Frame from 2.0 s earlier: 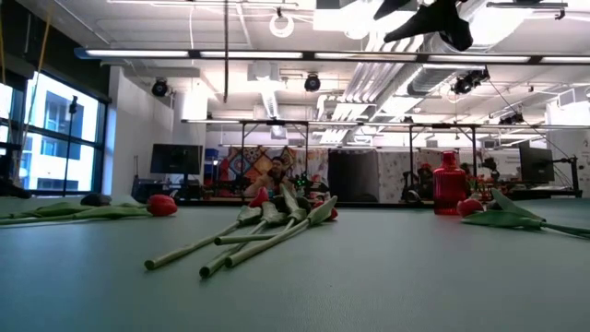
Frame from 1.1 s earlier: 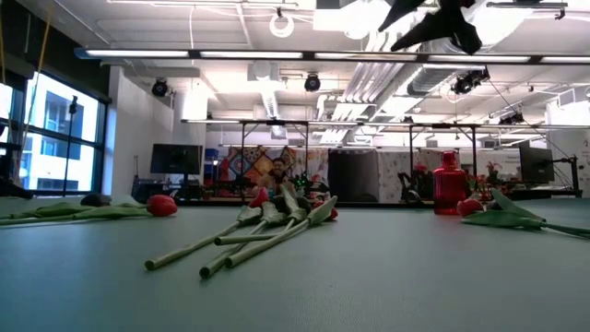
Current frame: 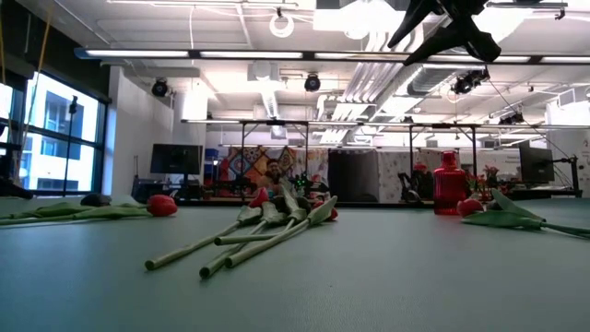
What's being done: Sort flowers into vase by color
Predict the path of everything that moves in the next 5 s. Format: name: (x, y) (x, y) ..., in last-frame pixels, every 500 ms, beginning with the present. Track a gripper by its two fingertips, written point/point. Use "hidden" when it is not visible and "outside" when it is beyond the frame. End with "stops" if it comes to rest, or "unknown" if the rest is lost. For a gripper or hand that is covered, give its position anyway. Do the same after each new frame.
robot's right gripper: (391, 49)/(404, 64) (392, 55)/(406, 69) (391, 58)/(405, 72) stops

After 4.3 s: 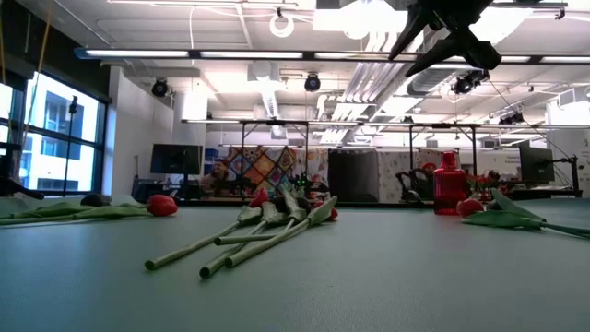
red tulip: (510, 219) (510, 219) (510, 219) (510, 219) (510, 219) (510, 219) (510, 219) (510, 219) (506, 219) (499, 219) (494, 219)
dark purple tulip: (521, 213) (521, 213) (521, 213) (521, 213) (521, 213) (521, 213) (521, 213) (521, 213) (517, 212) (511, 212) (507, 212)
robot's left gripper: outside outside outside outside outside outside outside outside (239, 15)/outside (258, 66)/(265, 47) (267, 88)/(271, 72)
robot's right gripper: (392, 62)/(406, 76) (393, 61)/(407, 76) (394, 61)/(408, 75) (392, 60)/(406, 75) (389, 77)/(413, 97) (390, 91)/(416, 110) (472, 138)/(508, 141) (472, 188)/(498, 189) (471, 207)/(487, 209) (455, 211)/(471, 214) (447, 190)/(462, 193)

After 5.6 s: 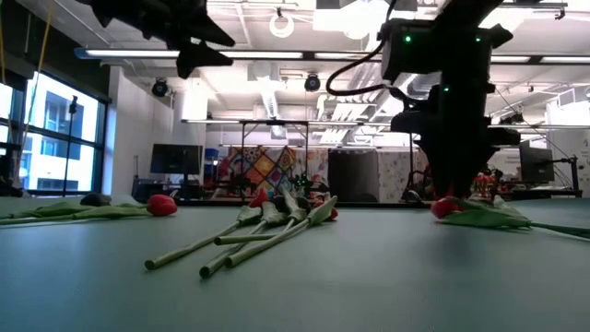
red tulip: (488, 218) (488, 218) (478, 210) (462, 196) (435, 126) (434, 65) (448, 56) (442, 65) (440, 56) (444, 62) (445, 62)
dark purple tulip: (502, 213) (504, 213) (502, 214) (498, 215) (493, 214) stops
robot's left gripper: (232, 64)/(234, 47) (230, 58)/(231, 41) (230, 60)/(232, 43) (229, 61)/(231, 45) (232, 57)/(233, 39) (233, 50)/(234, 32) (230, 45)/(231, 29) stops
robot's right gripper: (443, 195)/(458, 195) (440, 184)/(454, 186) (440, 210)/(454, 209) (443, 216)/(443, 216) (392, 92)/(392, 92) (430, 43)/(430, 43) (444, 29)/(444, 29) (438, 39)/(438, 39) (432, 32)/(432, 32) (438, 38)/(438, 38) (438, 28)/(438, 28)

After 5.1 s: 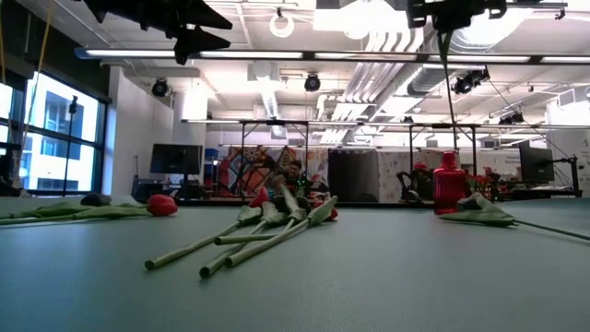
red tulip: (445, 61) (443, 59) (444, 63) (440, 56) (435, 68) (430, 86) (425, 103) stops
robot's left gripper: (230, 46)/(232, 30) (230, 46)/(232, 30) (230, 46)/(232, 30) (230, 46)/(232, 31) (230, 46)/(232, 31) (229, 50)/(232, 34) (226, 56)/(230, 40) (201, 72)/(205, 57) (161, 120)/(172, 108) (145, 176)/(160, 164) (144, 209)/(156, 202)
robot's right gripper: (437, 34)/(437, 34) (436, 35)/(436, 35) (437, 39)/(437, 39) (434, 28)/(434, 28) (434, 38)/(434, 38) (433, 74)/(433, 74) (432, 79)/(448, 83) (399, 37)/(410, 51) (363, 61)/(374, 76) stops

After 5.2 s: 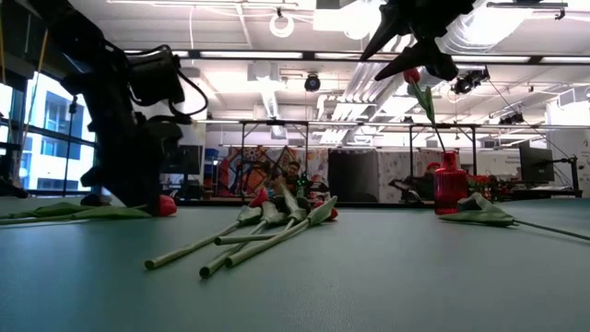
red tulip: (109, 212) (120, 212) (121, 212) (122, 212) (137, 193) (189, 117) (249, 63) (276, 59) (287, 62) (289, 64) hidden
robot's left gripper: (140, 221)/(151, 216) (178, 187)/(178, 187) (170, 186)/(172, 185) (160, 213)/(169, 209) (174, 204)/(175, 203) (244, 80)/(244, 80) (263, 35)/(263, 35) (286, 30)/(286, 30) (296, 31)/(296, 31) (297, 41)/(298, 34) (271, 51)/(274, 37)
robot's right gripper: (364, 63)/(376, 79) (366, 66)/(378, 82) (370, 66)/(384, 83) (371, 64)/(384, 81) (370, 63)/(383, 80) (309, 30)/(317, 54) (293, 19)/(298, 42) (280, 41)/(289, 66) (286, 53)/(292, 67) (287, 55)/(287, 56) (341, 39)/(341, 39)

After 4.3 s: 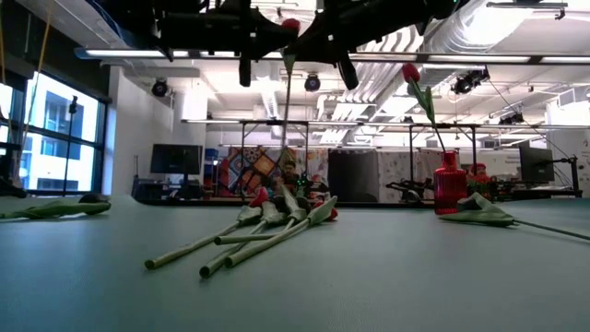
red tulip: (289, 64) hidden hidden hidden (444, 53) (442, 62) (445, 88) (447, 104) stops
robot's left gripper: (298, 38)/(298, 38) (287, 47)/(289, 31) (260, 57)/(263, 44) (259, 62)/(262, 49) (258, 64)/(261, 52) (257, 67)/(261, 55) (257, 67)/(260, 56) (249, 85)/(253, 74) (217, 121)/(224, 110) stops
robot's right gripper: (287, 55)/(288, 59) (304, 55)/(304, 55) (405, 25)/(405, 25) (444, 30)/(444, 30) (441, 41)/(441, 41) (436, 50)/(437, 50) (431, 54)/(442, 54) (412, 19)/(425, 24) (364, 63)/(377, 75) (321, 143)/(340, 156) (316, 195)/(337, 205)

